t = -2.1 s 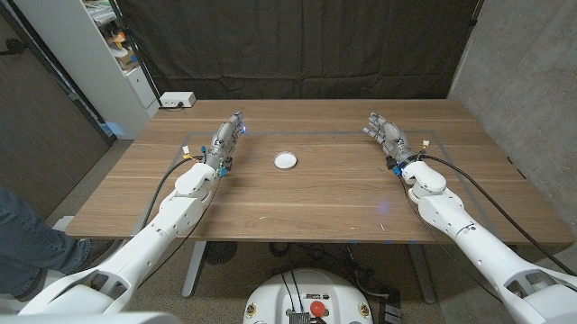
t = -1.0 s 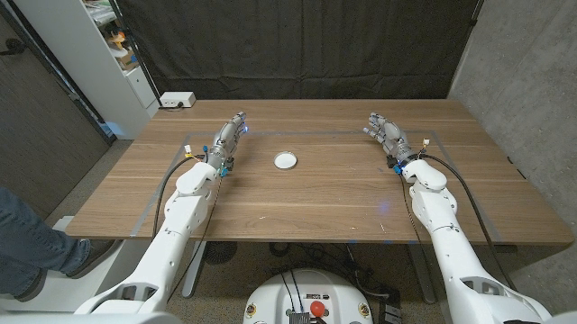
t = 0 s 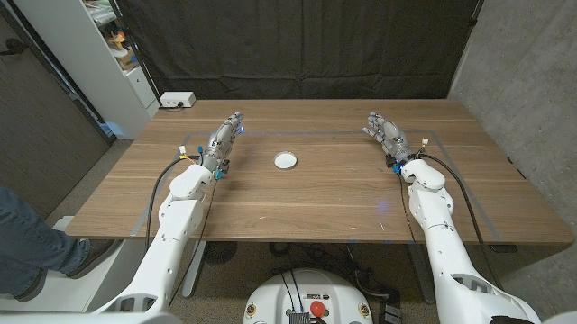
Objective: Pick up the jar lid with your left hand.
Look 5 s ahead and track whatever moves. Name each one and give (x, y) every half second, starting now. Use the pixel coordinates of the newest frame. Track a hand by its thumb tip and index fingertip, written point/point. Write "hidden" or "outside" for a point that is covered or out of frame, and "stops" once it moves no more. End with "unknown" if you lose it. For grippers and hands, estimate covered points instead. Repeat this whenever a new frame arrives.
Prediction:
left robot hand: (242, 117)/(238, 112) (242, 116)/(238, 111) (242, 114)/(237, 109) (243, 114)/(237, 106) (244, 112)/(238, 103) (246, 112)/(240, 102) (248, 112)/(242, 101) (252, 110)/(245, 97) (255, 110)/(248, 95) (260, 110)/(252, 95) (264, 111)/(256, 95)

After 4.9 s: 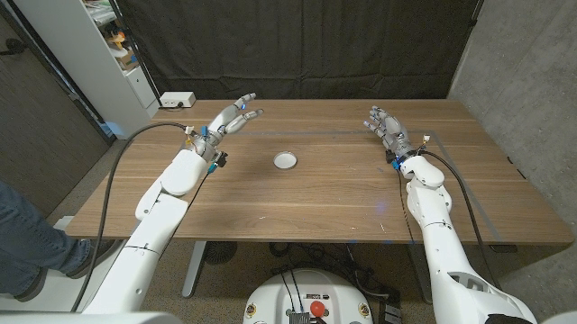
left robot hand: (263, 111)/(255, 95) (267, 113)/(259, 96) (270, 116)/(262, 97) (271, 118)/(264, 98) (273, 120)/(265, 99) (275, 122)/(266, 100) (275, 124)/(267, 100) (274, 127)/(268, 101) (274, 129)/(270, 102) (275, 132)/(271, 103) (277, 134)/(272, 104)

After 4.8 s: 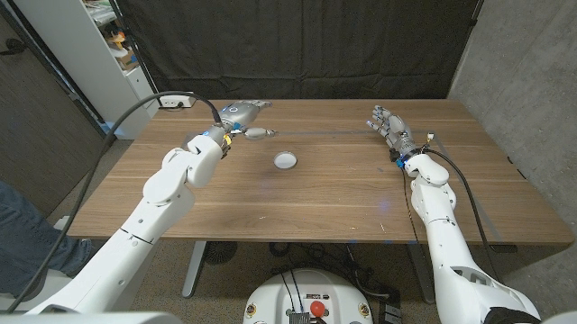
left robot hand: (276, 133)/(271, 103) (279, 134)/(274, 105) (281, 138)/(277, 110) (281, 141)/(278, 114) (281, 145)/(280, 118) (279, 149)/(279, 122) (280, 154)/(278, 127) (283, 157)/(280, 130) (287, 159)/(284, 133) (289, 161)/(287, 136) (291, 163)/(289, 137)

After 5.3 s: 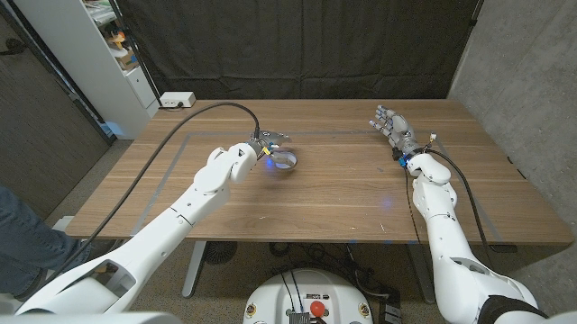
left robot hand: (292, 164)/(289, 138) (293, 165)/(291, 140) (293, 165)/(294, 143) (293, 166)/(296, 146) (293, 167)/(297, 147) stops

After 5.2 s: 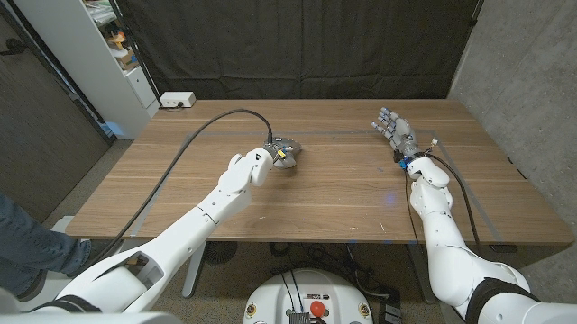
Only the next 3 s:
white round jar lid: (284, 159) (282, 158) (279, 155) (278, 148) (277, 142) (275, 135) (274, 128)
left robot hand: (291, 166)/(298, 150) (289, 163)/(296, 148) (287, 159)/(293, 142) (285, 153)/(292, 136) (284, 147)/(291, 129) (283, 140)/(290, 122) (281, 133)/(288, 114)
right robot hand: (391, 116)/(383, 108) (390, 114)/(382, 106) (390, 112)/(381, 103) (391, 109)/(382, 101) (391, 107)/(383, 99) (391, 105)/(383, 97) (391, 103)/(382, 95)

